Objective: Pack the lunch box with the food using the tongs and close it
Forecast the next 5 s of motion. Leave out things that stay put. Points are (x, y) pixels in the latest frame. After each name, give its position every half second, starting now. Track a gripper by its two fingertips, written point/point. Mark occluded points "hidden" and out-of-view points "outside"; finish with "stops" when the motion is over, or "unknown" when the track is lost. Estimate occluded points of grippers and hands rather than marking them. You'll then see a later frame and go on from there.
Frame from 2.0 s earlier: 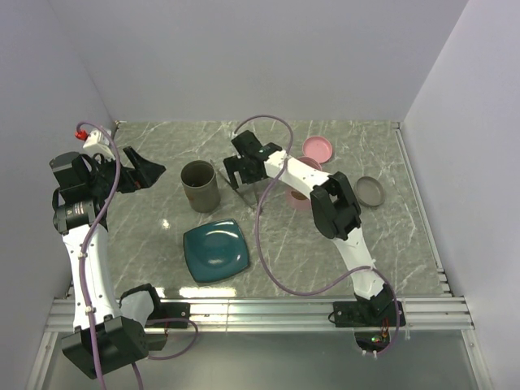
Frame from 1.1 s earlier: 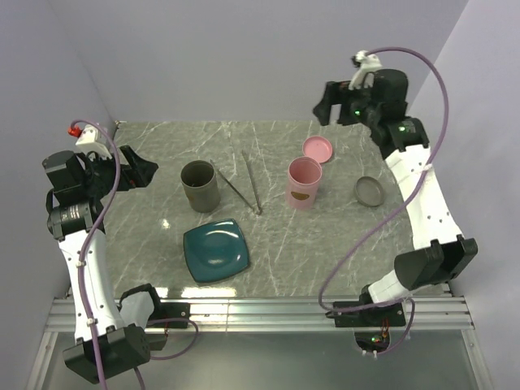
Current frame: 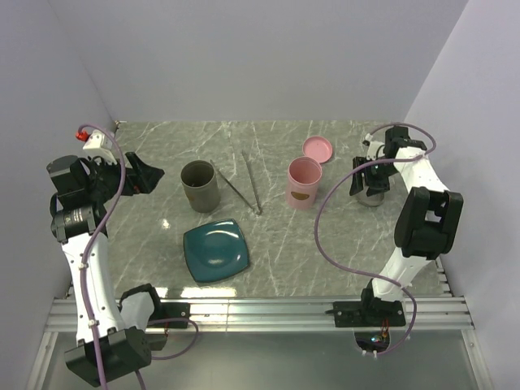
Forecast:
grey lid with brown strap: (369, 191) (369, 191) (370, 191) (370, 187) (358, 147) (308, 152) (259, 174) (239, 179) stops
robot's left gripper: (137, 170)/(162, 170) (137, 170)/(162, 171) (139, 173)/(164, 173) (139, 174)/(164, 173) (144, 166)/(168, 171) (163, 177)/(183, 195) (174, 180)/(192, 206) (205, 170)/(218, 195) (221, 168)/(231, 186) (229, 174)/(235, 184) (234, 181)/(234, 181)
robot's right gripper: (351, 194)/(367, 194) (353, 196)/(366, 195) (354, 201)/(360, 201) (358, 185)/(358, 185) (356, 143)/(356, 143) (302, 156)/(302, 156) (263, 179)/(263, 179) (245, 183)/(245, 183) stops

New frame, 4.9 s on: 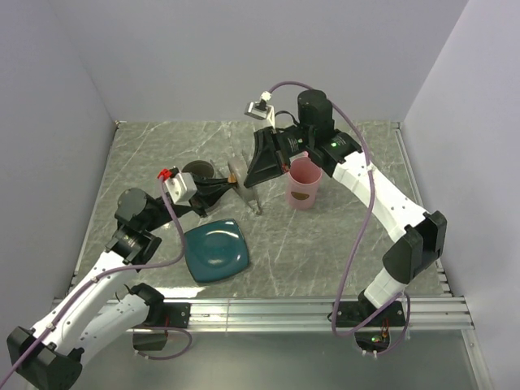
grey lid with brown strap: (240, 179) (232, 171) (212, 155) (205, 163) (201, 167) (198, 169) (196, 168) (196, 173) (198, 176) (186, 183) (171, 193)
grey cylindrical container: (201, 187) (201, 187) (201, 187) (201, 187) (201, 187) (201, 187) (201, 187) (201, 187) (200, 189) (189, 196) (175, 205)
robot's left gripper: (234, 180)/(234, 181) (224, 169)/(224, 170) (206, 153)/(206, 153) (203, 158)/(203, 158) (198, 164)/(199, 164) (196, 166)/(196, 166) (194, 163)/(194, 163) (197, 169)/(197, 169) (199, 172)/(199, 173) (185, 177)/(185, 177) (168, 189)/(170, 191)
robot's right gripper: (243, 185)/(243, 184) (269, 156)/(263, 156) (291, 144)/(290, 145) (294, 157)/(304, 154) (295, 165)/(305, 162) (295, 167)/(305, 164) stops

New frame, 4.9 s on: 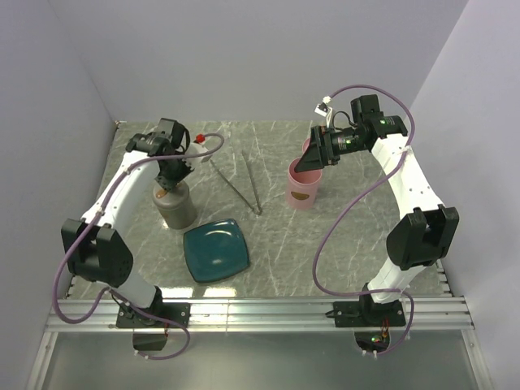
pink lid with brown strap: (318, 149) (318, 149) (318, 149) (318, 149) (318, 149) (318, 149) (318, 149) (322, 148) (336, 131) (332, 116) (296, 134)
robot's left gripper: (169, 189)/(171, 191) (165, 182)/(178, 195) (166, 147)/(190, 166) (175, 140)/(200, 159) (179, 136)/(206, 151) (182, 142)/(208, 155) (183, 141)/(209, 154) (177, 135)/(205, 149) (180, 133)/(207, 147) (209, 133)/(223, 151) (233, 142)/(233, 147)
robot's right gripper: (295, 169)/(305, 166) (295, 169)/(305, 166) (313, 151)/(328, 150) (340, 132)/(362, 130) (337, 144)/(353, 144) (327, 150)/(339, 149) (326, 155)/(337, 154) (331, 154)/(331, 154) (364, 127)/(364, 127) (333, 126)/(333, 126) (295, 140)/(295, 140)

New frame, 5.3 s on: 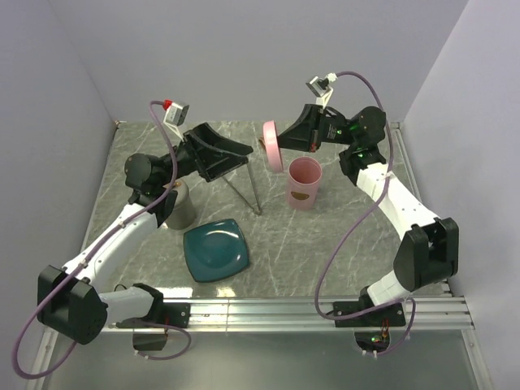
pink lid with brown strap: (272, 146) (263, 149) (266, 145) (264, 133) (266, 129) (273, 132) (289, 131) (293, 146) (293, 165) (301, 170) (307, 171)
robot's left gripper: (251, 147)/(246, 156) (254, 142)/(251, 146) (258, 142)/(256, 144) (257, 128)/(256, 128) (258, 123)/(258, 123) (257, 126)/(257, 126) (271, 115)/(271, 115) (289, 141)/(289, 141) (297, 159)/(297, 159) (304, 161)/(304, 161) (312, 168)/(312, 168)
robot's right gripper: (271, 142)/(271, 142) (259, 145)/(259, 145) (258, 142)/(258, 142) (258, 131)/(258, 131) (258, 127)/(258, 127) (260, 133)/(262, 134) (305, 125)/(315, 129) (349, 125)/(366, 130) (350, 132)/(369, 135) (352, 136)/(371, 140) (355, 135)/(375, 140)

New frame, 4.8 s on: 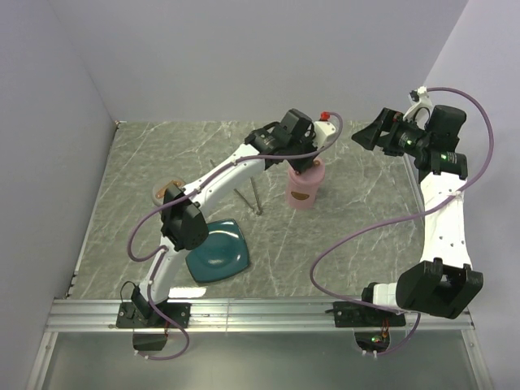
pink lid with brown strap: (306, 171) (308, 173) (308, 174) (307, 178) (305, 183) (302, 188) stops
pink cylindrical container: (304, 184) (305, 186) (306, 187) (306, 191) (303, 196) (301, 201) stops
robot's left gripper: (311, 165)/(311, 166) (312, 168)/(312, 168) (314, 168)/(314, 168) (310, 178)/(310, 178) (305, 182)/(308, 185) (303, 176)/(311, 186) (276, 141)/(291, 159) (226, 147)/(241, 166) (223, 147)/(237, 162) (225, 147)/(238, 162) (226, 149)/(240, 163)
robot's right gripper: (354, 135)/(374, 140) (354, 136)/(374, 140) (354, 136)/(373, 141) (351, 140)/(369, 145) (350, 141)/(367, 145) (350, 144)/(368, 147) (355, 142)/(374, 129) (325, 202)/(320, 174) (316, 195)/(309, 180) (313, 194)/(306, 180) (310, 191)/(304, 177)

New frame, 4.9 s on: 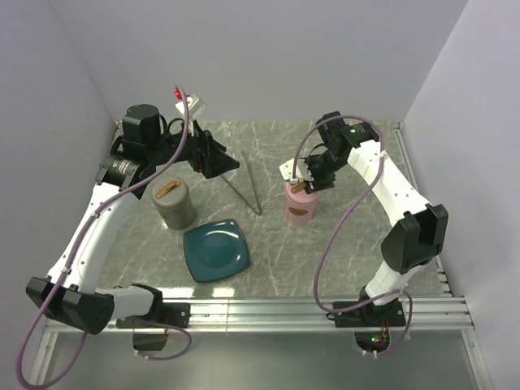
pink lid with brown strap: (302, 186) (302, 186) (301, 183) (301, 178) (304, 182) (308, 177) (300, 178) (299, 180) (300, 182) stops
robot's left gripper: (226, 149)/(239, 163) (226, 148)/(240, 162) (227, 149)/(240, 162) (226, 148)/(241, 162) (210, 142)/(229, 151) (206, 142)/(224, 148) (205, 143)/(224, 148) (205, 144)/(224, 149) stops
robot's right gripper: (311, 191)/(305, 176) (306, 185)/(305, 182) (303, 179)/(303, 178) (305, 173)/(305, 172) (309, 179)/(309, 178) (311, 173)/(311, 172) (303, 174)/(303, 174) (304, 176)/(304, 176) (303, 179)/(303, 179) (302, 182)/(303, 181) (300, 183)/(301, 183)

